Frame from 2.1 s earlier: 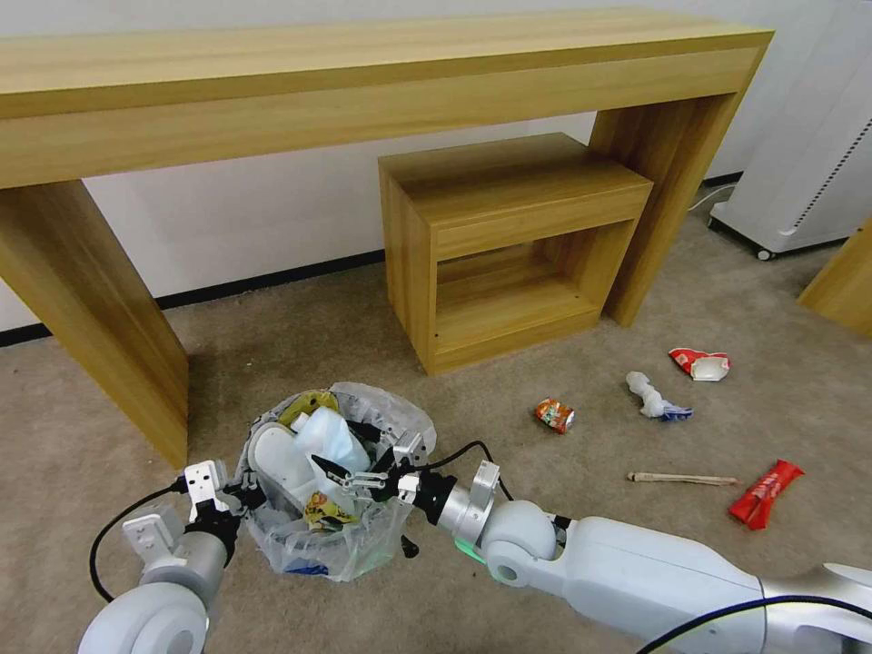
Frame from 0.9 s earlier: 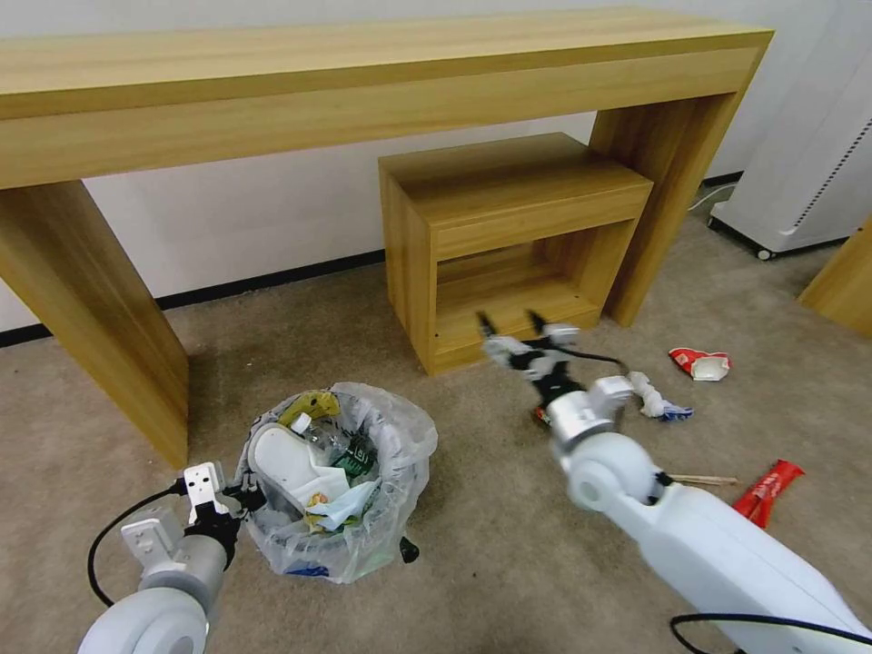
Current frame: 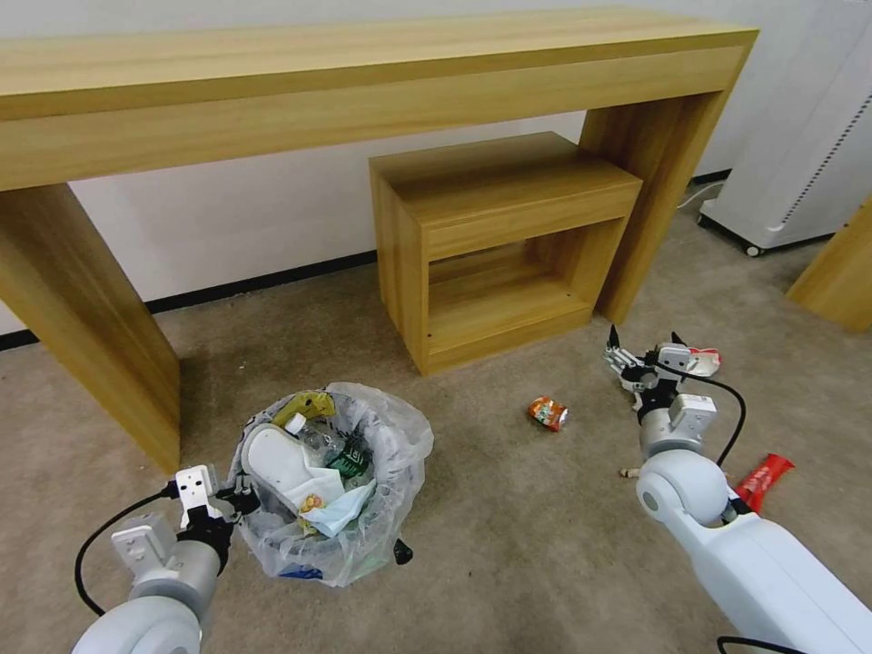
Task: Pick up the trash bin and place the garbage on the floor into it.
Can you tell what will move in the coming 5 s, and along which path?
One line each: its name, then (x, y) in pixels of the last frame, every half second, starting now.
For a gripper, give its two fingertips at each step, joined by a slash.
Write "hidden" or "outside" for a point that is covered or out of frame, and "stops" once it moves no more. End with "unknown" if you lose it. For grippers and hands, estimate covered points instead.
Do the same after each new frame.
crushed orange can: (548, 414) (525, 407) (510, 405) (508, 405) (505, 405) (503, 412) (501, 418) (502, 433) (506, 454) (508, 466) (508, 466)
wooden stick: (674, 474) (650, 459) (634, 451) (632, 450) (629, 448) (629, 456) (628, 464) (633, 482) (642, 506) (647, 520) (647, 520)
long red wrapper: (756, 488) (726, 469) (707, 455) (704, 454) (703, 452) (704, 459) (705, 466) (712, 484) (724, 509) (730, 525) (730, 525)
robot's right gripper: (675, 335)/(614, 327) (680, 342)/(619, 333) (677, 338)/(617, 330) (676, 336)/(615, 328) (677, 334)/(616, 325) (678, 335)/(617, 327) (675, 337)/(619, 330) (671, 339)/(616, 332) (653, 344)/(596, 337) (601, 408)/(553, 394) (552, 476)/(508, 460)

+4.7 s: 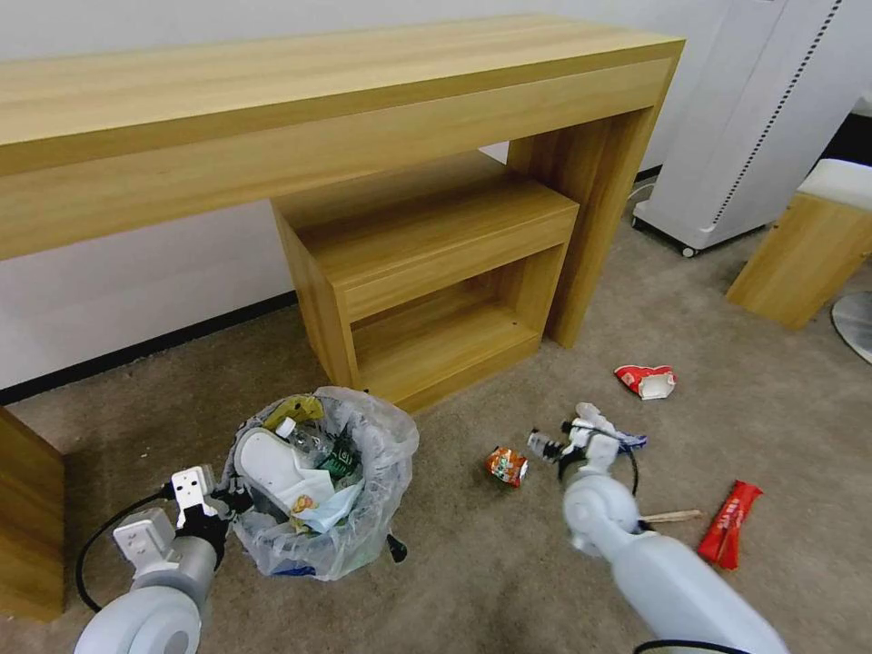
crushed orange can: (508, 466) (508, 466) (508, 466) (518, 453) (529, 440) (503, 340) (403, 346) (341, 440) (338, 474) (335, 483) (329, 484)
robot's right gripper: (580, 447)/(534, 431) (548, 480)/(505, 465) (550, 475)/(515, 464) (535, 472)/(525, 469) (545, 444)/(541, 443) (534, 316)/(530, 316) (416, 333)/(413, 335) (354, 440)/(351, 443) (352, 443)/(338, 455) (413, 361)/(372, 375) (536, 334)/(491, 325)

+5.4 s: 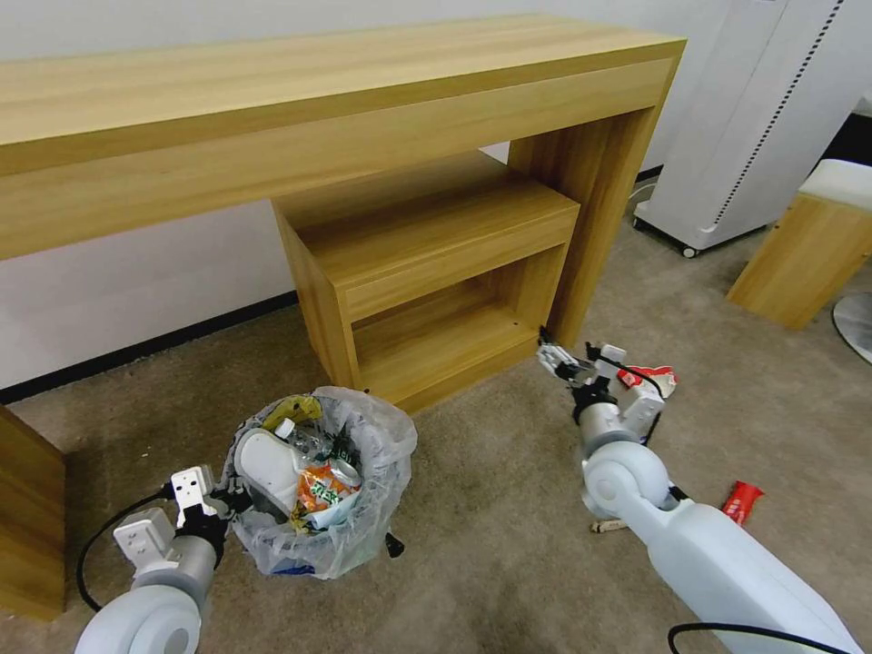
wooden stick: (647, 520) (647, 520) (647, 520) (647, 520) (647, 520) (649, 520) (641, 513) (628, 410) (505, 284) (431, 298) (376, 347)
robot's right gripper: (589, 344)/(543, 328) (665, 429)/(619, 397) (688, 498)/(642, 460) (663, 523)/(620, 486) (650, 532)/(614, 500) (638, 528)/(614, 507) (632, 520)/(631, 519) (625, 432)/(624, 432) (498, 303)/(498, 303) (405, 342)/(405, 342) (357, 409)/(357, 409)

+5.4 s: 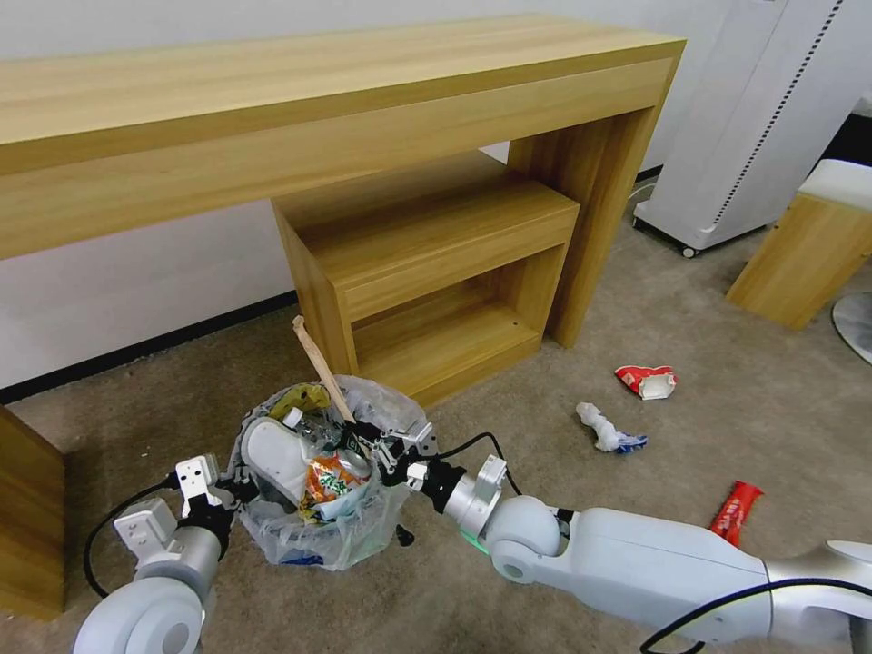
trash bin with plastic liner: (328, 471) (328, 476) (326, 471) (328, 473) (326, 478) (324, 482) stops
light blue face mask: (337, 497) (335, 500) (334, 496) (337, 499) (334, 504) (332, 508) stops
crushed orange can: (335, 477) (334, 481) (334, 477) (337, 480) (335, 485) (332, 488) stops
wooden stick: (331, 386) (324, 406) (323, 401) (324, 403) (324, 413) (324, 417) stops
long red wrapper: (730, 525) (730, 525) (730, 525) (730, 525) (730, 525) (730, 525) (730, 525) (700, 504) (658, 476) (646, 469) (639, 466)
robot's right gripper: (350, 424)/(350, 424) (357, 420)/(338, 437) (338, 413)/(318, 430) (336, 416)/(318, 431) (401, 329)/(364, 340) (566, 295)/(515, 289) (660, 326)/(601, 316) (678, 332)/(618, 322) (690, 332)/(629, 321) stops

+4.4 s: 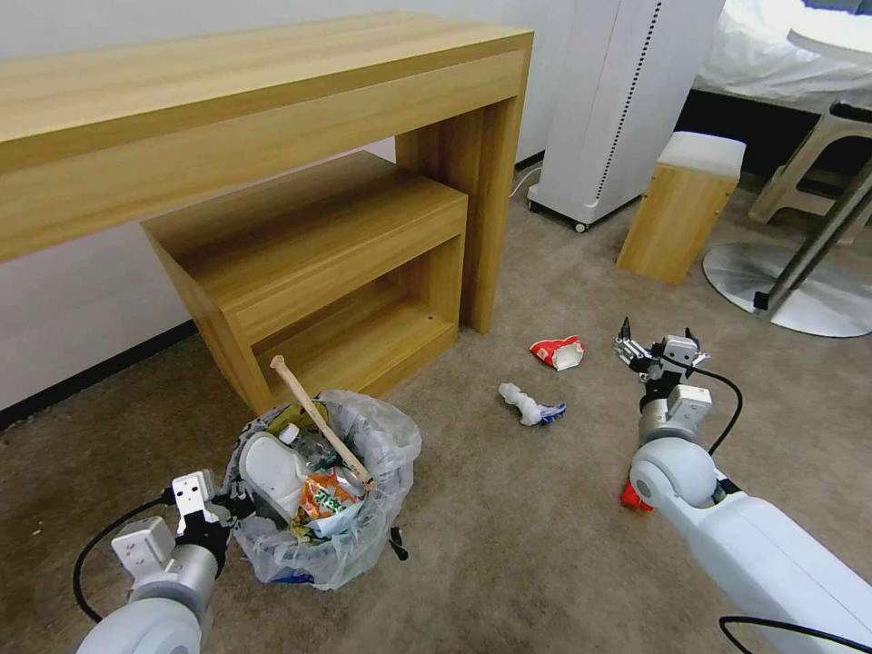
long red wrapper: (647, 470) (640, 466) (634, 464) (620, 458) (629, 485) (638, 512) (625, 503) (613, 495) (585, 481) stops
robot's right gripper: (689, 330)/(628, 320) (688, 327)/(626, 317) (680, 328)/(620, 318) (675, 330)/(616, 320) (674, 334)/(616, 324) (676, 335)/(618, 325) (676, 335)/(616, 325) (677, 339)/(618, 329) (681, 345)/(621, 335) (684, 412)/(631, 392) (656, 473)/(607, 455)

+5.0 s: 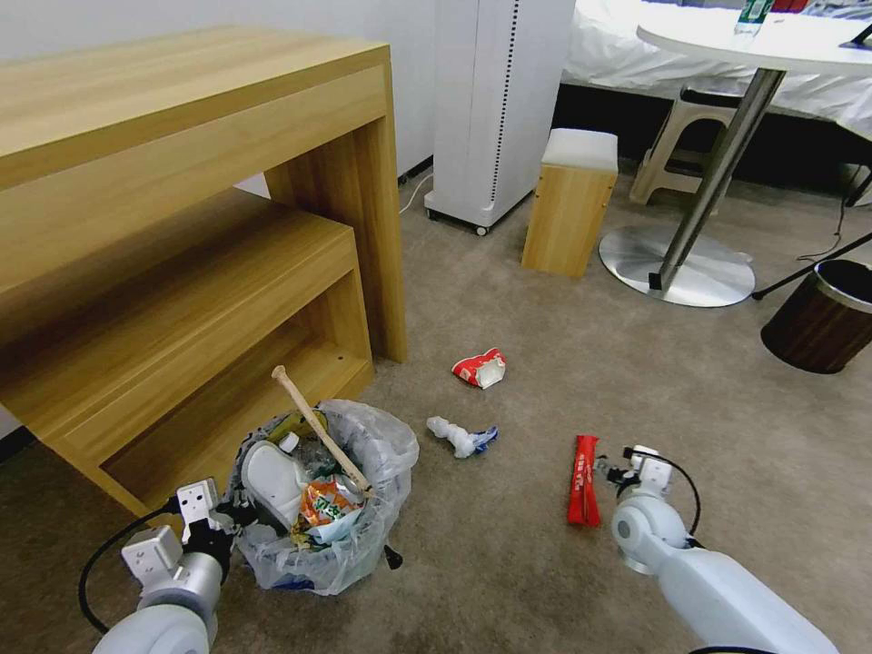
trash bin with plastic liner: (323, 496) (328, 486) (331, 486) (334, 486) (334, 486) (335, 485) (339, 485) stops
light blue face mask: (331, 520) (337, 512) (339, 512) (341, 511) (341, 511) (343, 510) (348, 510) stops
crushed orange can: (330, 501) (335, 492) (337, 492) (339, 491) (341, 492) (342, 490) (347, 490) stops
wooden stick: (323, 431) (327, 421) (330, 421) (332, 421) (332, 421) (335, 420) (340, 419) (344, 418) stops
long red wrapper: (585, 481) (585, 481) (579, 479) (575, 477) (568, 469) (510, 356) (447, 363) (391, 372) (366, 387) (357, 406) (342, 421)
robot's left gripper: (250, 477)/(250, 477) (255, 466)/(255, 466) (258, 465)/(258, 464) (261, 466)/(262, 466) (261, 465)/(262, 465) (262, 465)/(263, 465) (272, 460)/(273, 460) stops
robot's right gripper: (656, 473)/(607, 455) (632, 490)/(585, 477) (611, 483)/(568, 476) (590, 480)/(568, 479) (573, 468)/(572, 468) (518, 367)/(517, 368) (423, 373)/(422, 374) (411, 381)/(411, 382) (388, 398)/(387, 398) (369, 413)/(369, 414) (358, 422)/(358, 422)

